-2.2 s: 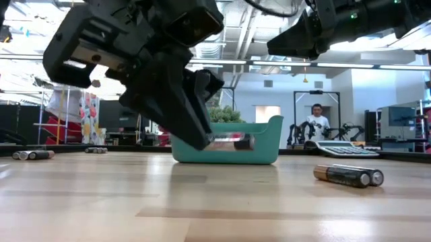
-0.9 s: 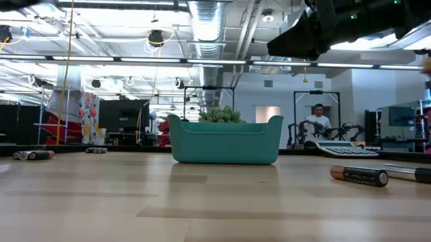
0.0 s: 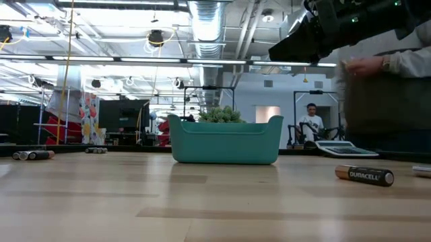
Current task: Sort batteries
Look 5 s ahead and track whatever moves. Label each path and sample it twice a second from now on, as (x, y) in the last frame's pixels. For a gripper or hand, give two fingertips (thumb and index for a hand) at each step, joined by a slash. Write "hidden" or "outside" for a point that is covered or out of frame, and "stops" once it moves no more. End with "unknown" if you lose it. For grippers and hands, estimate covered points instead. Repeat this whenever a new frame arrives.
hand on the left: outside (344, 118)/(345, 130) (378, 117)/(378, 130) (422, 109)/(422, 124) outside outside outside outside outside outside outside
hand on the right: (348, 62)/(345, 67) (372, 61)/(372, 66) (426, 55)/(424, 62) outside outside outside outside outside outside outside outside
robot's left gripper: outside outside (129, 39)/(127, 31) (167, 62)/(166, 56) (171, 62)/(170, 57) (167, 76)/(167, 71) (167, 82)/(167, 77) (167, 82)/(168, 77) (167, 82)/(166, 78) (167, 81)/(166, 76) (168, 78)/(166, 73)
robot's right gripper: (269, 53)/(271, 58) (269, 53)/(271, 58) (271, 55)/(272, 60) (274, 56)/(274, 61) (277, 19)/(279, 27) (278, 22)/(280, 31) (283, 34)/(285, 43) (251, 53)/(255, 57) (246, 72)/(251, 74) (290, 83)/(293, 84) (313, 81)/(317, 87)

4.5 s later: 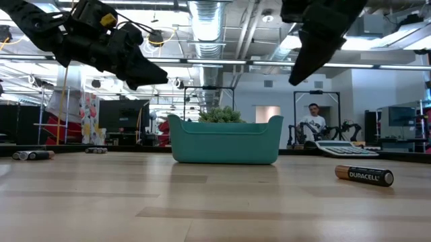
black and copper Duracell battery: (364, 175) (364, 175) (364, 175) (364, 175) (369, 174) (366, 175) (352, 164) (316, 123) (269, 75) (243, 87) hidden
robot's right gripper: (290, 83)/(293, 84) (313, 81)/(317, 87) (330, 132)/(340, 138) (343, 176)/(355, 175) (350, 188)/(355, 187) (346, 183)/(348, 182) (339, 171)/(340, 171) (293, 126)/(294, 126) (258, 75)/(259, 75) (234, 91)/(235, 91) (230, 93)/(233, 93)

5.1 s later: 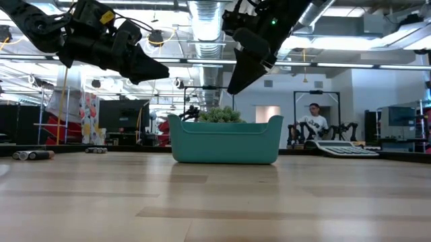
robot's left gripper: (168, 76)/(168, 72) (168, 77)/(167, 73) (168, 77)/(167, 73) (167, 79)/(167, 74) (167, 82)/(167, 78) (167, 83)/(166, 79) (165, 85)/(163, 81) (165, 85)/(163, 81) (165, 85)/(163, 81) (158, 80)/(154, 74) (157, 80)/(153, 75)
robot's right gripper: (229, 92)/(234, 92) (250, 59)/(257, 61) (308, 75)/(314, 78) (335, 74)/(340, 78) (388, 82)/(392, 86) outside outside outside outside outside outside

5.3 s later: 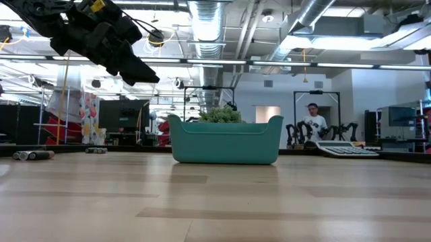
silver pen with black cap: hidden hidden hidden hidden hidden (364, 95) (309, 79) (254, 62) (232, 56) stops
robot's left gripper: (157, 81)/(153, 75) (158, 81)/(154, 77) (159, 79)/(156, 74) (164, 65)/(160, 59) (170, 49)/(161, 44) (191, 52)/(181, 48) (214, 51)/(205, 48) (218, 48)/(210, 44) (226, 56)/(219, 53) (229, 56)/(224, 54) (228, 56)/(225, 54)
robot's right gripper: outside outside outside outside outside (334, 91)/(334, 91) (240, 55)/(241, 56) (229, 57)/(229, 57) (223, 54)/(224, 55) (226, 58)/(226, 59) (227, 60)/(228, 61)

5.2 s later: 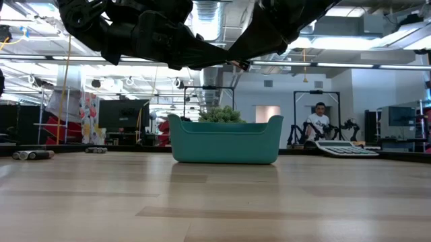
robot's left gripper: (228, 56)/(225, 54) (227, 55)/(218, 51) (228, 59)/(223, 56) (219, 50)/(214, 47) outside outside outside outside outside outside outside
robot's right gripper: (229, 62)/(229, 63) (232, 65)/(233, 66) (231, 64)/(232, 64) (227, 56)/(228, 57) (148, 40)/(150, 42) outside outside outside outside outside outside

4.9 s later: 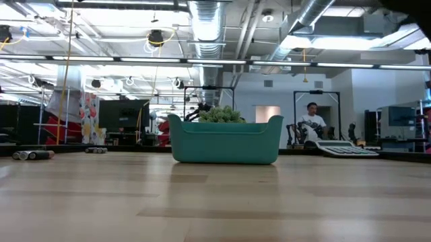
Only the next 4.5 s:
robot's left gripper: outside outside (140, 26)/(138, 19) (135, 87)/(139, 84) (115, 118)/(121, 118) (107, 125)/(114, 125) (102, 134)/(109, 136) (96, 145)/(103, 146) stops
robot's right gripper: outside outside (256, 14)/(262, 26) (283, 20)/(287, 30) (288, 21)/(292, 29) stops

